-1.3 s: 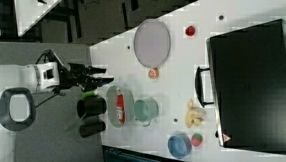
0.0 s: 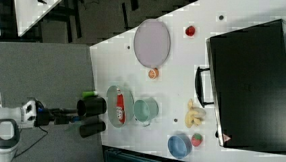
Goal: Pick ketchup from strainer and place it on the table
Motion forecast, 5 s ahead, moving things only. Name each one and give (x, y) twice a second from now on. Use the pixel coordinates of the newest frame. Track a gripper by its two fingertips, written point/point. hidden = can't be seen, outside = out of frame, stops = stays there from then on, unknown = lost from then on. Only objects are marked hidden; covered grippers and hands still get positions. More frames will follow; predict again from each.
red ketchup bottle: (120, 107) (120, 107) (120, 107) (120, 107) (120, 107) (120, 107) (110, 106) (93, 104) (94, 93) (104, 76) (135, 67)
robot gripper: (85, 118)/(80, 111) (93, 119)/(88, 115) (102, 119)/(97, 117) (112, 117)/(108, 116) (123, 115)/(118, 114) (124, 113)/(120, 113) (116, 113)/(111, 112) (101, 112)/(96, 111) (102, 102)/(96, 100) (113, 87)/(106, 84) (144, 80)/(136, 77)

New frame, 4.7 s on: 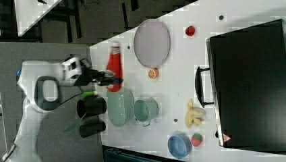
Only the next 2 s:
red ketchup bottle: (115, 69) (147, 68) (157, 74) (168, 81) (176, 85)
robot gripper: (123, 81)/(116, 78) (154, 80)/(146, 76) (158, 82)/(148, 77) (162, 84)/(150, 78) (164, 85)/(152, 78)

